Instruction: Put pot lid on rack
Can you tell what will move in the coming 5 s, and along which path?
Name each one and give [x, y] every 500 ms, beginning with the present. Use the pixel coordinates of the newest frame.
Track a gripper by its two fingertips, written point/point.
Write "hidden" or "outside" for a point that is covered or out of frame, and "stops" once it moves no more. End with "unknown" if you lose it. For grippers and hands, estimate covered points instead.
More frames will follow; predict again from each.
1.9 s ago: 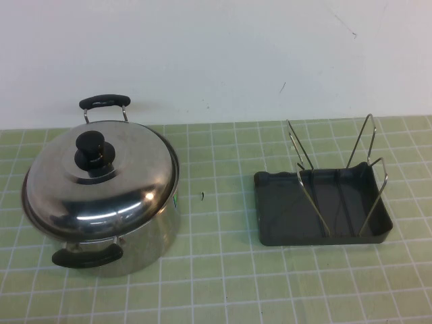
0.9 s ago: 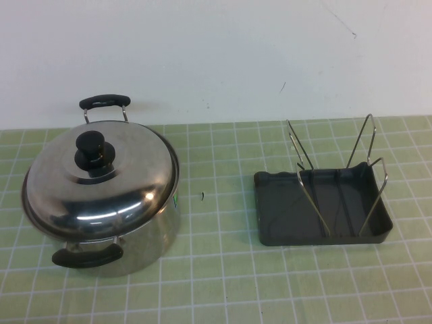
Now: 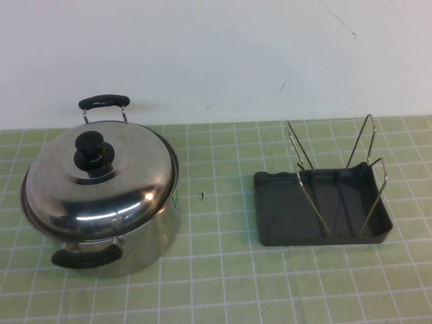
steel pot lid with black knob: [99, 179] [99, 179] [99, 179] [100, 179] [97, 132] [154, 130] [210, 149] [221, 133] [221, 111] [206, 94] [156, 89]
robot's left gripper: outside outside [70, 123]/[114, 128] [107, 122]/[135, 124] [89, 79]/[113, 81] [126, 48]/[131, 37] [197, 71]/[207, 69] [204, 40]/[219, 45] [207, 30]/[222, 37] [169, 1]/[184, 4] [136, 2]/[151, 7]
robot's right gripper: outside outside outside outside outside outside outside [322, 110]/[326, 124] [282, 85]/[286, 101] [263, 89]/[271, 99] [275, 82]/[280, 91]

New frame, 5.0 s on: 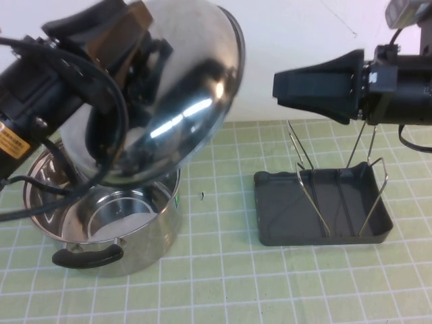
steel pot lid with black knob: [153, 89] [211, 94] [220, 91] [177, 92] [235, 122] [283, 115] [310, 89] [323, 107] [319, 132] [318, 146] [326, 150]
dark tray with wire rack: [323, 197] [323, 197] [323, 197] [323, 197] [323, 197] [323, 197] [323, 197] [323, 197] [317, 195] [313, 193] [313, 193]
robot's left gripper: outside/[146, 3] [185, 5]/[203, 12] outside/[207, 10] outside/[166, 3] [237, 40]/[256, 53] [239, 55]/[266, 63] [138, 41]/[147, 45] [103, 109]/[103, 109] [105, 123]/[105, 123] [102, 124]/[102, 125] [65, 173]/[65, 173]
robot's right gripper: [275, 85]/[280, 94] [283, 73]/[283, 85] [272, 81]/[274, 92] [273, 81]/[273, 92] [273, 80]/[273, 91] [274, 88]/[274, 90] [307, 69]/[311, 67] [295, 97]/[301, 95] [289, 117]/[294, 115] [285, 122]/[299, 117] [430, 67]/outside

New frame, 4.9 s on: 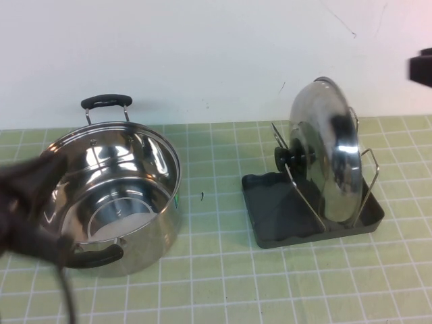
robot's left gripper: [73, 155]/[73, 156] outside outside outside outside outside outside outside outside outside outside
robot's right gripper: [410, 70]/[420, 63] outside outside outside outside outside stops

